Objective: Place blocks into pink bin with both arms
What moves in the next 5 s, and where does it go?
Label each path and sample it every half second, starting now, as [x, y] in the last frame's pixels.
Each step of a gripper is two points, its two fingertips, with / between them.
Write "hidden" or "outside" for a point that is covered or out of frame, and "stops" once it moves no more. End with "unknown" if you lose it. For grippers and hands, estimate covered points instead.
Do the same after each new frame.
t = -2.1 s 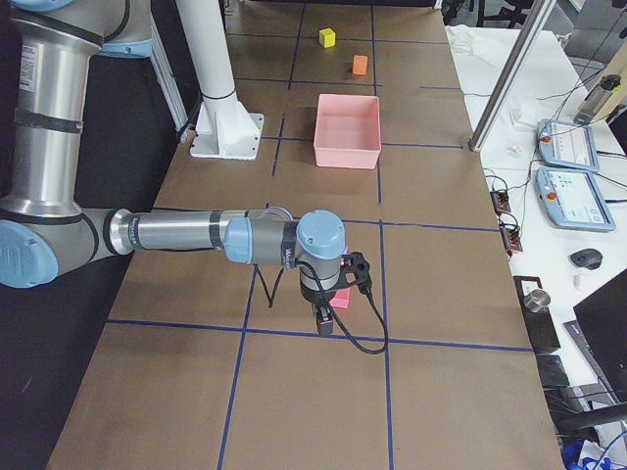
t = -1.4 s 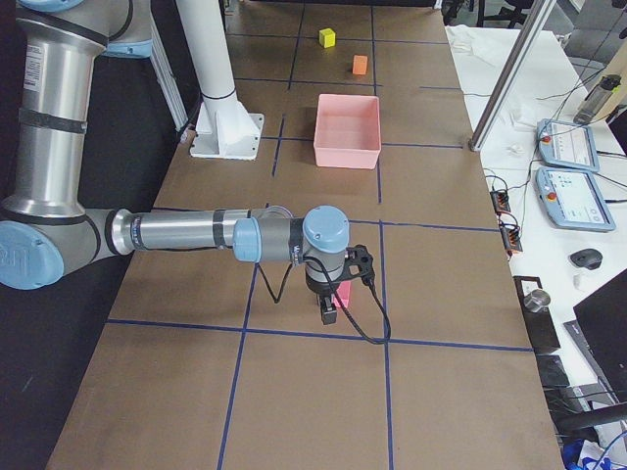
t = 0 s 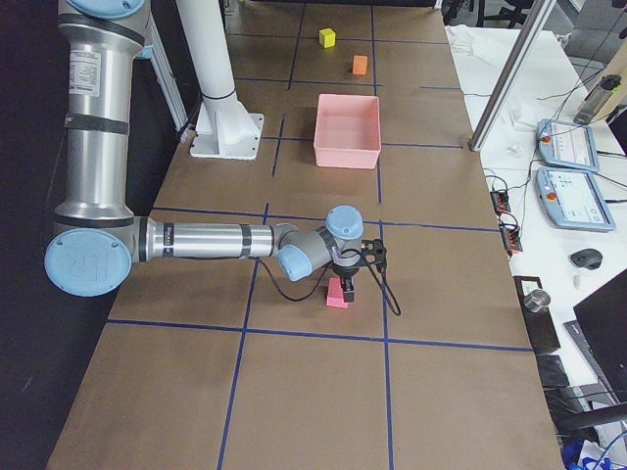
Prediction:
pink block: [338, 293] [342, 286] [346, 279] [349, 272] [355, 230] [361, 185] [348, 148] [340, 135] [339, 141] [339, 148] hidden
robot's left gripper: outside outside outside outside outside outside outside outside outside outside [360, 9]/[356, 18]
robot's right gripper: [344, 270]/[347, 298] [339, 278]/[342, 304] [340, 283]/[343, 302] [350, 263]/[354, 281] [359, 227]/[362, 245] [364, 178]/[366, 195] [351, 139]/[349, 152] [339, 121]/[337, 132] [340, 115]/[336, 131] [354, 118]/[353, 135] [373, 138]/[378, 158]

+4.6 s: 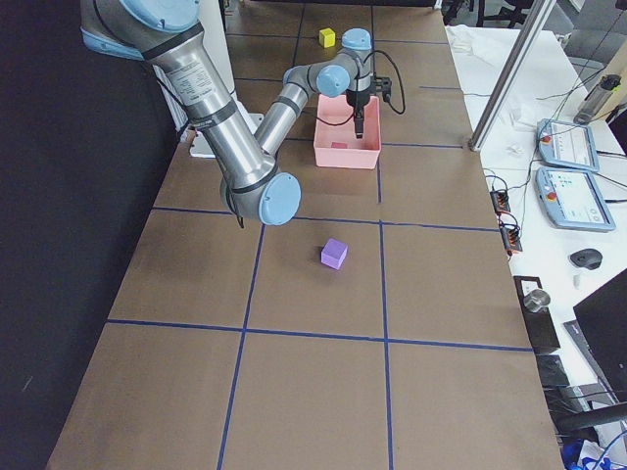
orange block: hidden hidden hidden [360, 65] [363, 66] [365, 66] [370, 66] [366, 75] [358, 96] [345, 125] [345, 125]
robot's left gripper: outside [359, 16]/[355, 25] [358, 41]/[358, 50] [357, 52]/[358, 62] [356, 61]/[355, 71] [359, 67]/[359, 73] [372, 61]/[372, 65] [369, 70]/[371, 75] [348, 93]/[349, 101] [339, 96]/[339, 108] [339, 96]/[339, 108]
robot's right gripper: [358, 121]/[359, 138] [377, 147]/[383, 167] [375, 186]/[387, 208] [373, 194]/[385, 216] [373, 194]/[385, 216] [372, 194]/[384, 216] [369, 198]/[381, 221] [355, 210]/[367, 233] [339, 227]/[353, 250] [328, 226]/[342, 248] [332, 223]/[335, 248]

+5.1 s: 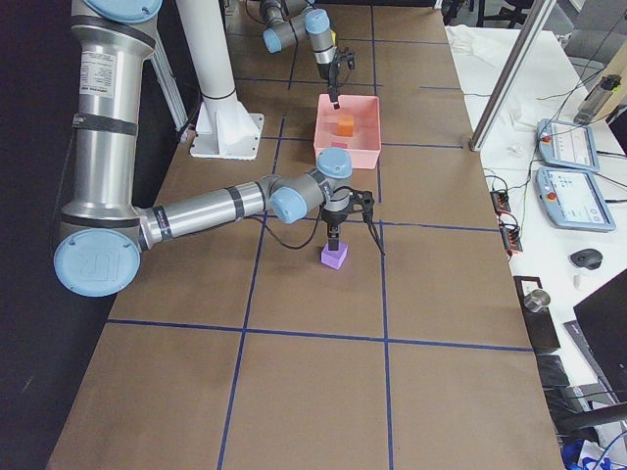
purple block: [334, 254] [334, 254] [334, 254] [333, 254] [336, 245] [342, 230] [347, 214] [350, 174] [352, 137] stops
robot's left gripper: [339, 96]/[339, 108] [339, 95]/[338, 106] [339, 94]/[338, 106] [339, 94]/[338, 106] [338, 95]/[338, 107] [338, 95]/[338, 107] [339, 92]/[336, 105] [352, 73]/[345, 85] [367, 44]/[358, 54] [368, 28]/[357, 37] [356, 25]/[347, 34]
robot's right gripper: [334, 224]/[333, 249] [339, 229]/[328, 250] [336, 230]/[324, 250] [333, 239]/[322, 258] [334, 250]/[326, 267] [339, 249]/[332, 262] [347, 212]/[343, 226] [358, 163]/[355, 175] [352, 128]/[349, 139] [347, 115]/[342, 128] [353, 117]/[350, 132]

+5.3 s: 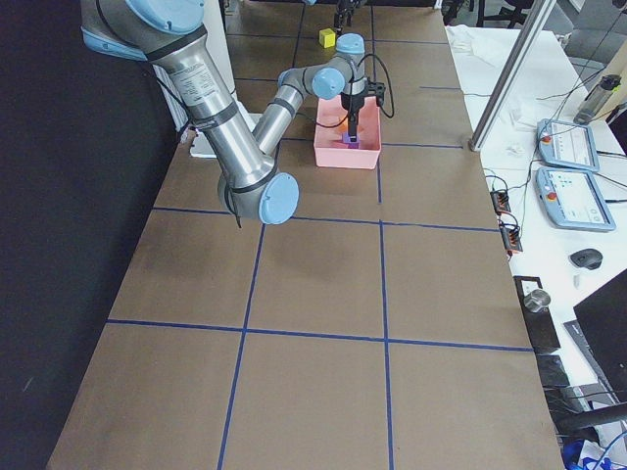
yellow block: [327, 38] [327, 38] [327, 38] [327, 38] [328, 38] [328, 38] [329, 38] [329, 38] [339, 38] [348, 38] [356, 40]
robot's left gripper: [349, 25]/[340, 33] [341, 25]/[329, 32] [335, 25]/[322, 30] [334, 26]/[322, 32] [334, 28]/[322, 33] [335, 31]/[323, 36] [334, 33]/[322, 38] [333, 36]/[322, 40] [338, 40]/[330, 43] [358, 33]/[351, 37] [373, 26]/[369, 32]
robot's right gripper: [355, 124]/[353, 141] [354, 128]/[353, 145] [354, 130]/[353, 147] [354, 131]/[353, 148] [354, 133]/[353, 150] [353, 135]/[352, 151] [353, 135]/[352, 152] [353, 136]/[352, 153] [353, 133]/[353, 150] [359, 144]/[362, 162] [367, 175]/[375, 195]

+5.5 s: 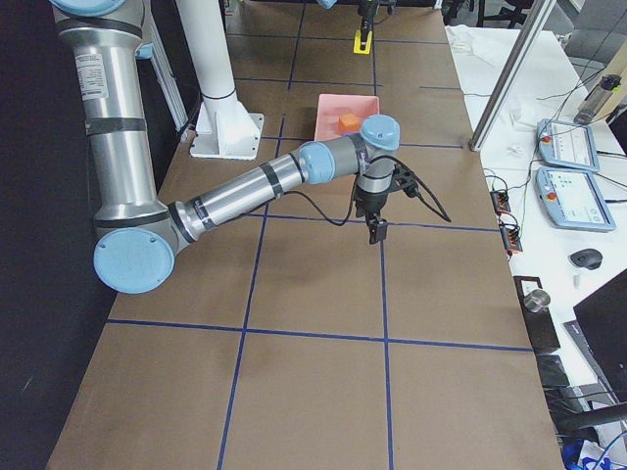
yellow block: [362, 42] [345, 83] [336, 107] [333, 121] [331, 132] stops
robot's left gripper: [364, 43]/[363, 49] [343, 79]/[345, 88] [335, 91]/[339, 103] [341, 74]/[341, 86] [365, 34]/[360, 46] outside/[360, 4] outside outside stops
robot's right gripper: [361, 216]/[373, 240] [349, 237]/[361, 264] [346, 240]/[358, 267] [342, 246]/[354, 275] [325, 264]/[334, 294] [319, 273]/[326, 305] [319, 275]/[325, 307] stops

